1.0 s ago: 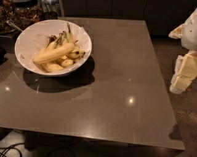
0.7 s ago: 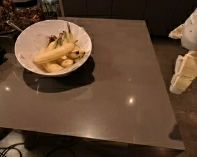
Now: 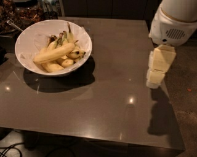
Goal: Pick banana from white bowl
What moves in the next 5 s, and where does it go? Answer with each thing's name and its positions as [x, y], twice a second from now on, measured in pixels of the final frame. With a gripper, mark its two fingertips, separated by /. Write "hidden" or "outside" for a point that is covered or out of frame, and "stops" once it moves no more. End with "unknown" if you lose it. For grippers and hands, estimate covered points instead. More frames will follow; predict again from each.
robot gripper: [152, 87]/[150, 36] [137, 82]/[135, 34] [120, 76]/[120, 30] [105, 71]/[106, 27] [95, 68]/[95, 25] [78, 63]/[78, 22] [68, 60]/[66, 23] [61, 58]/[58, 25] [55, 55]/[50, 27] [58, 56]/[54, 31] [61, 59]/[57, 35]

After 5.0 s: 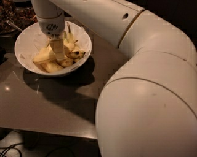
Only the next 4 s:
yellow banana: [54, 53] [55, 53] [55, 53] [57, 52] [59, 51] [60, 50] [59, 49] [59, 51] [61, 55]
robot gripper: [61, 59]/[57, 35] [63, 59]/[59, 40] [63, 58]/[60, 45] [64, 57]/[61, 46] [65, 57]/[63, 45] [64, 55]/[63, 43] [63, 55]/[62, 42] [63, 59]/[62, 45] [64, 65]/[63, 50]

